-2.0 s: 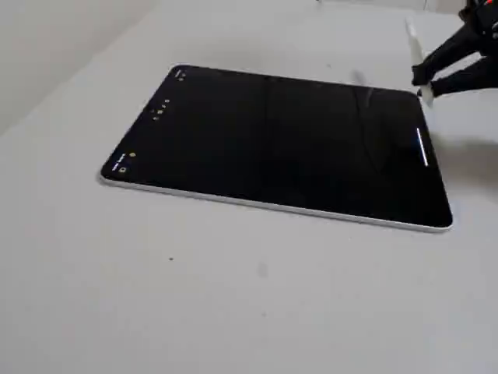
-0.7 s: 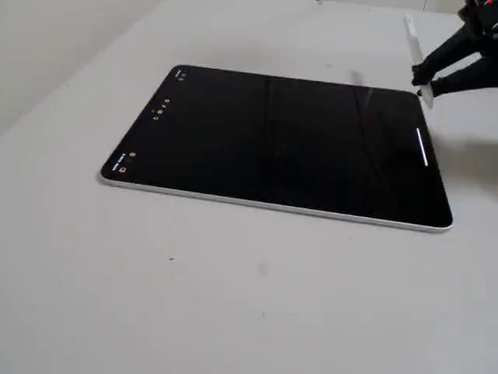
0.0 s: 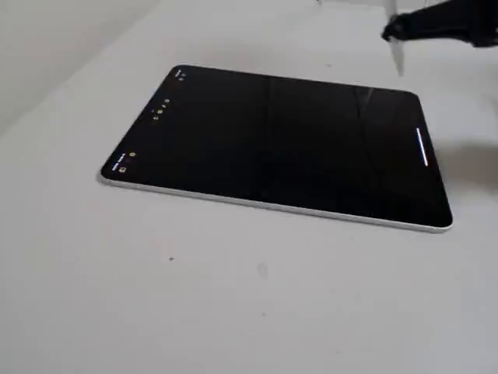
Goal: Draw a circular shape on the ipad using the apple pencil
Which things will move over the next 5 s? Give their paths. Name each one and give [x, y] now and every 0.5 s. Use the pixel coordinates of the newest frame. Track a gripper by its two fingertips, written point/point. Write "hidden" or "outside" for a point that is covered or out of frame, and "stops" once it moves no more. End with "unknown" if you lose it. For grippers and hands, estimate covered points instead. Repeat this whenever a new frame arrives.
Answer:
white Apple Pencil: [392, 20] [295, 26] [258, 48] [248, 57] [249, 63] [264, 66] [256, 60] [248, 54] [249, 59] [258, 13] hidden
black robot gripper: [387, 34]/[393, 26] [290, 47]/[298, 38] [256, 77]/[265, 67] [248, 90]/[256, 79] [250, 98]/[259, 86] [266, 104]/[274, 93] [257, 96]/[266, 85] [248, 88]/[257, 76] [249, 93]/[258, 80] [255, 20]/[263, 16] outside

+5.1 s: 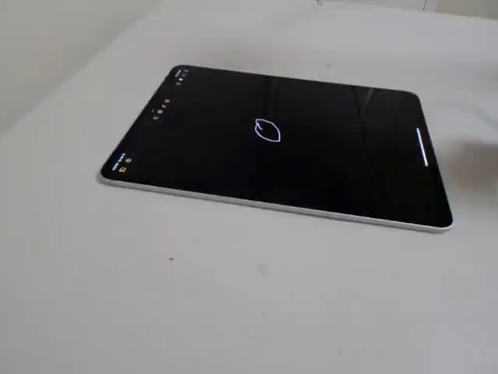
white Apple Pencil: hidden [421, 2] [430, 55] [432, 81] stops
black robot gripper: outside [415, 1]/[418, 16] [430, 68]/[437, 83] [431, 94]/[439, 109] stops

